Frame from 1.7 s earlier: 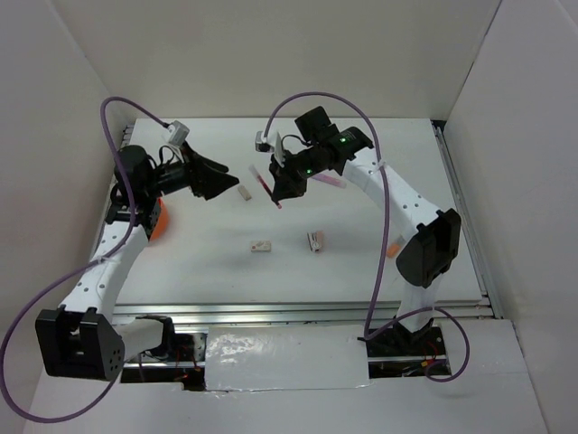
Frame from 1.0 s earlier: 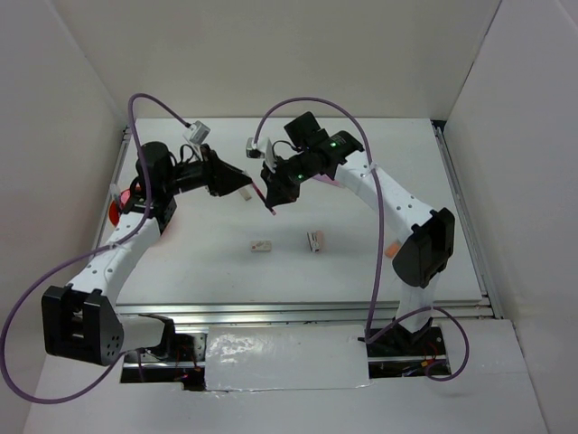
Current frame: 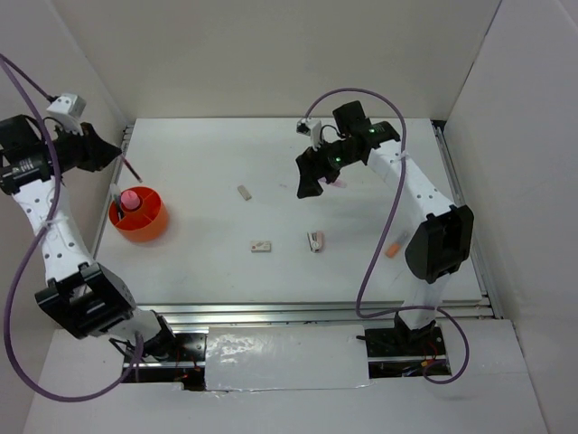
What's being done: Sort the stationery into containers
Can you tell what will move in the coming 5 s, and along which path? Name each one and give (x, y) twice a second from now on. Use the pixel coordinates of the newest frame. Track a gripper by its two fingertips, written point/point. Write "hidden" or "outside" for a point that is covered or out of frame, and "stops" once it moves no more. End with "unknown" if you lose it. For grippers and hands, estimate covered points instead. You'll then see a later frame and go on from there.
red pen: (126, 163) (107, 179) (101, 192) (115, 200) stops
orange highlighter: (397, 244) (397, 244) (397, 244) (397, 244) (397, 244) (397, 244) (397, 244) (397, 244) (397, 244) (396, 240) (372, 228)
robot's left gripper: (117, 148)/(119, 149) (87, 169)/(90, 169) (93, 176)/(96, 177) (109, 187)/(111, 187) (102, 190)/(118, 193) (113, 143)/(135, 154) (143, 156)/(163, 173) (153, 158)/(171, 175) (152, 156)/(170, 173) (152, 155)/(171, 172) (155, 154)/(173, 168)
robot's right gripper: (298, 196)/(311, 179) (309, 200)/(323, 187) (311, 204)/(325, 191) (312, 204)/(326, 191) (322, 203)/(339, 191) (381, 201)/(406, 203) (398, 231)/(415, 221) (412, 239)/(415, 217) (407, 244)/(402, 223) (403, 244)/(400, 235) (386, 236)/(384, 230)

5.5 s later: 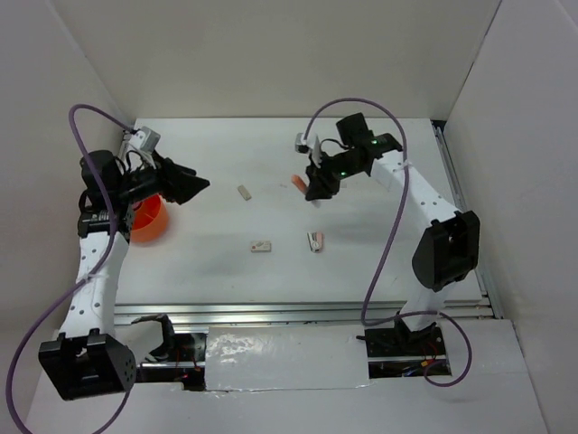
orange highlighter: (306, 191) (254, 187) (246, 194) (200, 168) (134, 156) (131, 165) (134, 177) (139, 190) (141, 194) stops
robot's left gripper: (195, 172)/(208, 180) (229, 180)/(242, 185) (235, 182)/(245, 184) (223, 173)/(227, 174) (127, 139)/(134, 140) (127, 152)/(134, 153) (131, 164)/(137, 165) (130, 172)/(145, 174) (129, 142)/(148, 145) (144, 134)/(164, 140) (145, 135)/(164, 141)
robot's right gripper: (306, 198)/(307, 192) (251, 194)/(255, 189) (242, 201)/(246, 197) (237, 204)/(248, 192) (268, 193)/(281, 185) (279, 191)/(291, 185) (284, 187)/(296, 182) (295, 165)/(314, 156) (315, 162)/(327, 151) (323, 178)/(335, 167) (332, 187)/(339, 179)

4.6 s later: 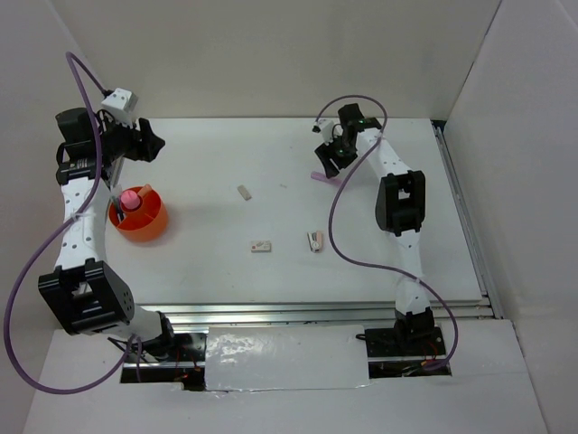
purple highlighter: (328, 179) (328, 179) (326, 188) (266, 157) (253, 171) (234, 171) (151, 149) (126, 171) (127, 177) (130, 184) (136, 190)
robot's left gripper: (144, 134)/(164, 140) (145, 135)/(165, 141) (150, 139)/(171, 144) (197, 149)/(213, 149) (232, 155)/(243, 155) (239, 162)/(242, 162) (139, 128)/(145, 130) (127, 162)/(133, 165) (128, 167)/(133, 169) (128, 170)/(137, 174) (127, 155)/(141, 160)
robot's right gripper: (327, 178)/(338, 169) (333, 189)/(339, 183) (333, 195)/(336, 192) (275, 166)/(279, 161) (256, 183)/(259, 178) (249, 188)/(256, 179) (268, 193)/(288, 175) (269, 199)/(288, 181) (269, 203)/(288, 185) (269, 205)/(288, 188) (284, 213)/(305, 200)

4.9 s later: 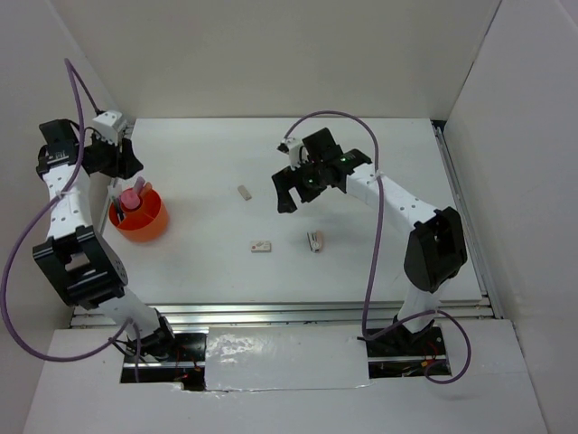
small white staple box: (261, 246) (261, 246) (261, 246) (261, 246) (261, 246) (261, 246) (259, 246) (221, 216) (150, 212) (134, 214) (132, 217)
robot's left gripper: (128, 160)/(142, 165) (148, 156)/(162, 163) (214, 201)/(223, 212) (243, 232)/(250, 244) (257, 237)/(263, 249) (258, 239)/(262, 251) (258, 245)/(261, 252) (225, 222)/(227, 225) (145, 214)/(147, 218) (130, 219)/(132, 223) (126, 214)/(130, 220)
robot's right gripper: (280, 210)/(300, 196) (297, 223)/(315, 213) (305, 235)/(323, 225) (307, 237)/(326, 228) (311, 234)/(331, 226) stops

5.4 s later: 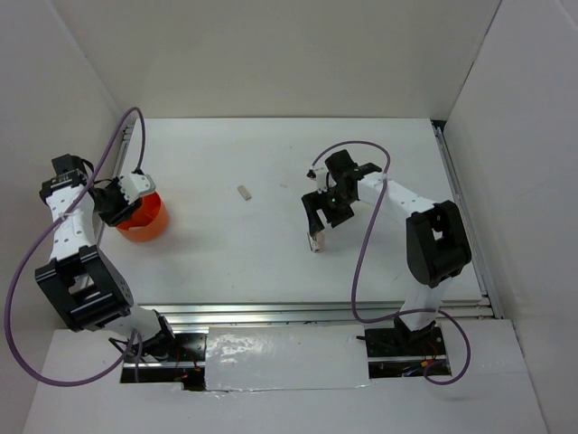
pink mini stapler: (315, 241) (315, 241) (315, 241) (315, 241) (315, 241) (314, 241) (311, 244) (293, 237) (285, 238) (282, 242) (282, 243)
robot's left gripper: (125, 206)/(131, 217) (138, 191)/(151, 206) (149, 196)/(162, 209) (150, 193)/(164, 207) (152, 192)/(165, 206) (151, 190)/(165, 203) (157, 193)/(170, 205) (189, 192)/(199, 205) (238, 209)/(246, 219) (262, 221)/(270, 231) (273, 229)/(281, 241)
robot's right gripper: (311, 234)/(331, 226) (311, 243)/(331, 237) (311, 240)/(321, 236) (303, 245)/(312, 239) (307, 243)/(313, 239) (305, 243)/(310, 239) (308, 242)/(308, 242) (295, 241)/(295, 241) (284, 247)/(284, 247) stops

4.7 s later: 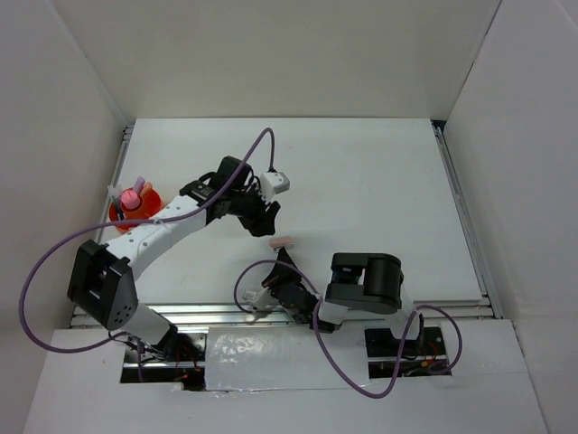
pink mini stapler: (282, 243) (282, 243) (282, 243) (282, 242) (280, 238) (242, 214) (180, 197) (134, 211) (130, 213) (131, 216) (134, 219)
robot's left gripper: (267, 221)/(275, 232) (276, 231)/(284, 243) (277, 236)/(284, 246) (279, 239)/(282, 243) (278, 235)/(281, 239) (238, 205)/(243, 208) (173, 189)/(179, 193) (128, 205)/(133, 210) (123, 208)/(127, 213) (127, 211)/(131, 215) (130, 213)/(134, 217)
robot's right gripper: (281, 249)/(281, 249) (281, 249)/(281, 249) (281, 249)/(281, 249) (281, 249)/(281, 249) (283, 253)/(278, 243) (290, 253)/(285, 242) (290, 213)/(304, 196) (307, 236)/(322, 220) stops

